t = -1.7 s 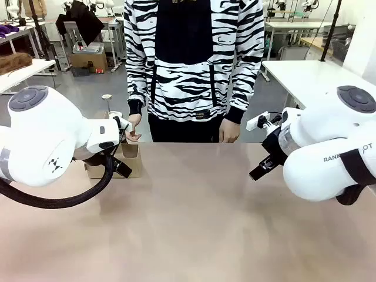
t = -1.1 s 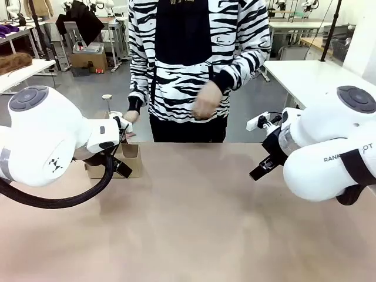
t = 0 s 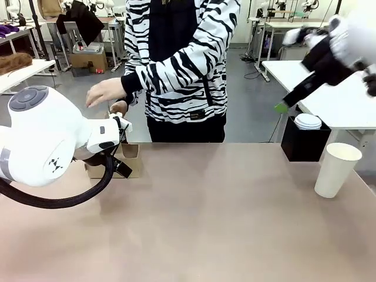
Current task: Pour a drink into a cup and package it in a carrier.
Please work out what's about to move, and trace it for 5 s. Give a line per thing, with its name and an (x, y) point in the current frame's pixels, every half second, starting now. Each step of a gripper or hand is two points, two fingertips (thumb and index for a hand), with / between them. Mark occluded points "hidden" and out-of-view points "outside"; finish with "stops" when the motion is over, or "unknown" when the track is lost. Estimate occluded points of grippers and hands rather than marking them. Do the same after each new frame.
white paper cup: (337, 170) (337, 170) (337, 170) (337, 170) (337, 170) (337, 170) (337, 170) (337, 170) (337, 170) (332, 167) (327, 164)
hand on the right: (92, 106)/(86, 105) (95, 111)/(88, 112) (98, 111)/(91, 114) (101, 110)/(93, 113) (100, 111)/(93, 115) (100, 111)/(92, 117) stops
robot's right gripper: (291, 101)/(274, 111) (339, 94)/(340, 102) (366, 120)/(375, 134) (363, 126)/(371, 140) outside outside (375, 162)/outside (367, 162)/(371, 178) (356, 167)/(357, 181) (338, 167)/(337, 179) (330, 165)/(330, 177)

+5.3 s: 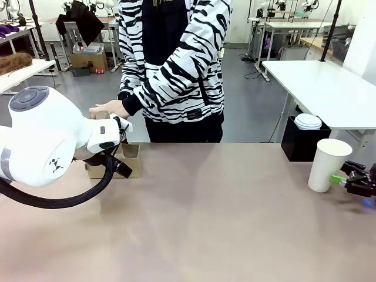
white paper cup: (328, 164) (324, 164) (326, 163) (323, 161) (319, 157) (303, 139) (258, 125) (240, 129) (237, 132) stops
glass French press: (115, 132) (119, 130) (127, 113) (123, 90) (116, 79) (110, 86) (111, 90) (125, 86) (163, 82) (190, 90) (214, 102)
hand on the left: (110, 112)/(115, 119) (116, 112)/(119, 119) (126, 96)/(124, 104) (124, 69)/(121, 78) (116, 59)/(113, 67) (109, 64)/(106, 72) (109, 68)/(105, 76) (118, 63)/(116, 72) (153, 61)/(152, 71) (184, 68)/(183, 80) (212, 77)/(210, 90)
hand on the right: (100, 113)/(91, 118) (109, 113)/(95, 109) (118, 94)/(107, 93) (120, 67)/(108, 67) (114, 54)/(99, 53) (106, 60)/(90, 60) (105, 65)/(89, 65) (123, 59)/(108, 58) (171, 53)/(155, 50) (197, 62)/(195, 64) (215, 74)/(230, 83)
robot's right gripper: (328, 165)/(330, 177) (320, 163)/(324, 175) (314, 162)/(317, 173) (308, 161)/(310, 170) (308, 161)/(310, 169) (295, 142)/(295, 149) (246, 124)/(240, 127) (235, 129)/(226, 132) (233, 132)/(224, 136) stops

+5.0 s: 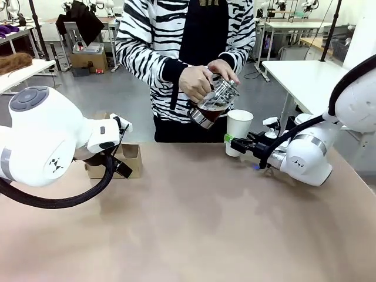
glass French press: (214, 102) (215, 106) (216, 107) (218, 107) (217, 107) (214, 109) (211, 110) (173, 114) (129, 124) (119, 129) (116, 132)
hand on the left: (212, 77)/(210, 90) (220, 80)/(216, 94) (227, 82)/(221, 96) (231, 82)/(226, 95) (229, 83)/(224, 96) (217, 88)/(214, 100) (205, 92)/(205, 103) (165, 92)/(164, 104) (128, 104)/(127, 114) (119, 112)/(119, 120) (115, 118)/(118, 125)
hand on the right: (215, 74)/(230, 83) (220, 78)/(237, 92) (225, 82)/(242, 98) (228, 83)/(245, 101) (224, 83)/(240, 100) (210, 82)/(227, 95) (197, 80)/(214, 90) (175, 86)/(167, 89) (134, 103)/(120, 102) (143, 105)/(136, 108) (166, 104)/(167, 112)

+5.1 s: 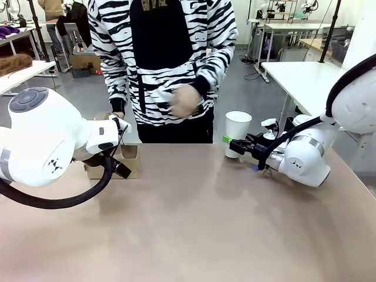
white plastic lid: (308, 120) (308, 120) (308, 120) (309, 115) (293, 110) (248, 115) (241, 117) stops
hand on the left: (114, 119)/(117, 126) (140, 136)/(138, 144) (176, 137)/(174, 143) (208, 133)/(213, 141) (225, 140)/(229, 154) (228, 145)/(236, 155) (229, 146)/(237, 156) (216, 141)/(223, 151) (200, 135)/(205, 144) (183, 129)/(186, 137) (205, 140)/(210, 148)
hand on the right: (171, 104)/(173, 112) (207, 122)/(211, 127) (262, 114)/(273, 121) (298, 107)/(312, 114) (283, 103)/(296, 112) (237, 111)/(245, 118) (227, 113)/(240, 120) (230, 110)/(246, 118) (233, 106)/(251, 115) (236, 102)/(256, 112) (229, 116)/(245, 124)

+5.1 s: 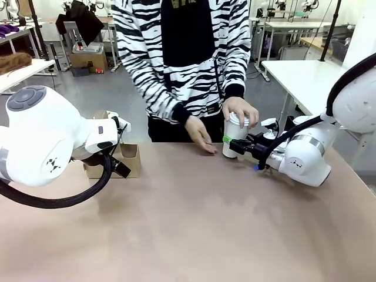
white paper cup: (236, 134) (236, 134) (237, 134) (237, 134) (237, 134) (242, 123) (251, 103) (269, 80) (286, 58) stops
glass French press: (116, 132) (116, 132) (116, 132) (116, 132) (116, 132) (116, 129) (129, 123) (184, 110) (240, 97) (259, 73) hidden
white plastic lid: (239, 118) (239, 119) (240, 118) (241, 118) (240, 118) (246, 105) (257, 82) (275, 52) (293, 22) stops
hand on the left: (211, 143)/(217, 151) (224, 147)/(227, 157) (217, 140)/(219, 150) (163, 133)/(166, 142) (112, 117)/(118, 126) (107, 108)/(114, 116) (126, 104)/(131, 113) (177, 95)/(180, 103) (229, 86)/(229, 93) (251, 64)/(252, 70) outside
hand on the right: (227, 119)/(242, 127) (229, 120)/(244, 128) (232, 113)/(251, 124) (225, 123)/(235, 130) (222, 133)/(221, 138) (226, 136)/(224, 141) (229, 135)/(228, 139) (224, 121)/(222, 125) (219, 107)/(216, 110) outside outside
robot's right gripper: (233, 134)/(224, 138) (233, 135)/(224, 139) (233, 134)/(224, 138) (233, 134)/(224, 138) (233, 134)/(224, 138) (234, 134)/(224, 138) (249, 97)/(240, 101) (270, 66)/(262, 69) (276, 62)/(268, 65) stops

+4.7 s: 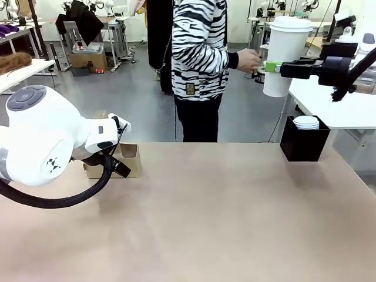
brown cardboard cup carrier: (112, 154) (112, 154) (112, 154) (112, 154) (112, 154) (112, 154) (111, 155) (114, 154) (119, 151) (125, 149) (160, 179)
white lidded paper cup: hidden (96, 148) (96, 148) (96, 148) (96, 148) (96, 148) (95, 148) (97, 146) (100, 143) (103, 140) (139, 169)
hand on the left: (260, 56)/(261, 61) outside outside outside outside outside outside outside outside (187, 96)/(183, 98) (177, 93)/(174, 96)
hand on the right: outside outside outside outside outside outside outside outside outside (242, 89)/(246, 88) (235, 96)/(239, 98)
robot's left gripper: (128, 176)/(108, 163) (124, 161)/(103, 150) (115, 121)/(89, 112) (125, 113)/(99, 108) (119, 122)/(106, 120) (110, 124)/(107, 123) (108, 123)/(107, 123) (108, 124)/(108, 124) (107, 108)/(106, 108) (123, 104)/(122, 104) (157, 136)/(156, 136)

